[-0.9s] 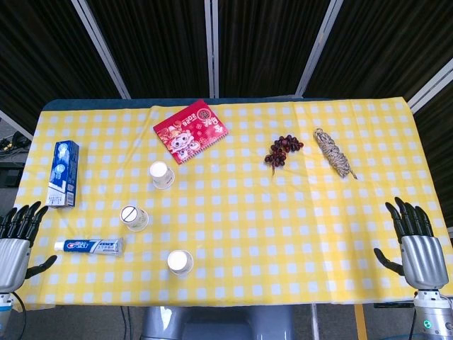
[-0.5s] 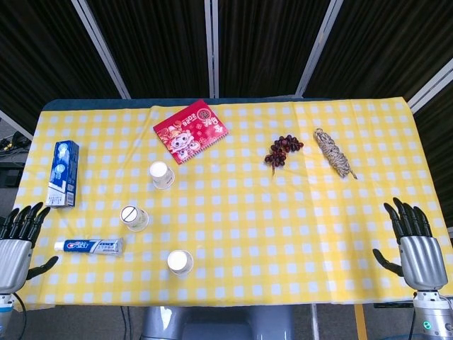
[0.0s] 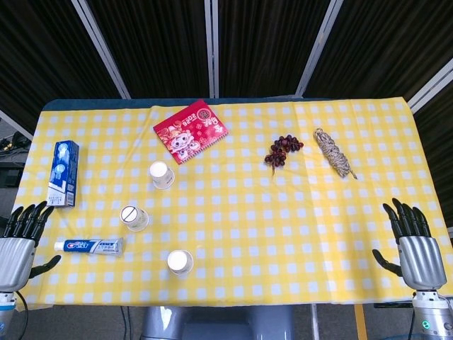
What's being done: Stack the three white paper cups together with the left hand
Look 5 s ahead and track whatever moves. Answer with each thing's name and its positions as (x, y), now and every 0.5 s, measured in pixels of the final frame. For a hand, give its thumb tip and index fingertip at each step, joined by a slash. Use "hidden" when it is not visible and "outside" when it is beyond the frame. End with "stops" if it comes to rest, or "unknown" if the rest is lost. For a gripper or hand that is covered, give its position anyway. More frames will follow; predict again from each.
white paper cup: (180, 263) (180, 263) (180, 263) (180, 263) (180, 263) (176, 262) (155, 234) (123, 211) (118, 211) (129, 216) (134, 217)
left robot hand: (60, 256)/(54, 207) (79, 255)/(82, 205) (130, 266)/(156, 229) (151, 270)/(178, 240) (163, 273)/(187, 247) (165, 271)/(185, 249) (146, 245)/(160, 223) (116, 223)/(125, 199) (109, 221)/(119, 198) (116, 224)/(127, 198) (118, 215)/(134, 169)
right robot hand: (373, 250)/(384, 204) (374, 250)/(386, 204) (384, 246)/(401, 200) (391, 244)/(412, 197) (395, 242)/(417, 195) (397, 242)/(420, 195) (396, 242)/(420, 195) (395, 243)/(417, 196) stops

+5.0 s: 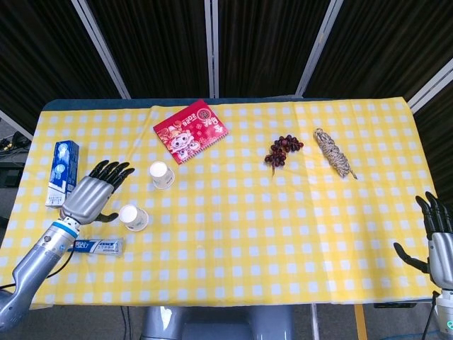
white paper cup: (162, 175) (162, 175) (162, 175) (162, 175) (162, 175) (161, 175) (147, 170) (128, 186) (119, 208) (124, 213) (130, 215)
left robot hand: (118, 215)/(134, 169) (120, 195)/(134, 148) (143, 181)/(156, 149) (153, 180)/(166, 153) (155, 182)/(166, 157) (153, 182)/(162, 161) (137, 176)/(146, 155) (116, 194)/(127, 172) (107, 216)/(119, 194) (111, 220)/(124, 196) (111, 222)/(127, 183)
right robot hand: (394, 244)/(416, 197) (397, 242)/(419, 195) (402, 240)/(426, 194) (409, 238)/(437, 194) (412, 237)/(442, 194) (410, 238)/(439, 194) (406, 240)/(433, 194) (403, 242)/(430, 196) (400, 244)/(426, 197) (399, 245)/(424, 198) (397, 246)/(421, 199)

